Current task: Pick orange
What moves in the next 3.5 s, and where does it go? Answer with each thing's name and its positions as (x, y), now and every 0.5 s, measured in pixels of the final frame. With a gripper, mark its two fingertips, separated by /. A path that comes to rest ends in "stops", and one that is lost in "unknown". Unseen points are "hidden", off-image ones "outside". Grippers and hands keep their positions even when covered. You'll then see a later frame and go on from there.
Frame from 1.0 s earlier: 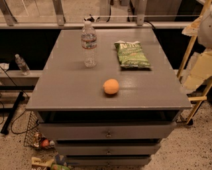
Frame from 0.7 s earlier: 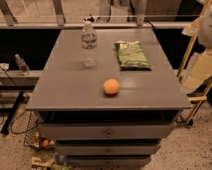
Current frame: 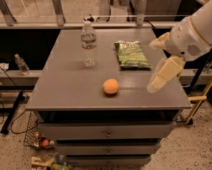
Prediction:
orange: (111, 87) (111, 87) (111, 87) (111, 87) (111, 87) (112, 87) (114, 85) (117, 83)
robot gripper with pale yellow fingers: (151, 90)/(150, 45) (128, 92)/(127, 48) (112, 99)/(110, 56) (108, 104)/(106, 63) (106, 103)/(105, 74) (107, 99)/(106, 81) (109, 96)/(108, 80) (112, 93)/(111, 78)

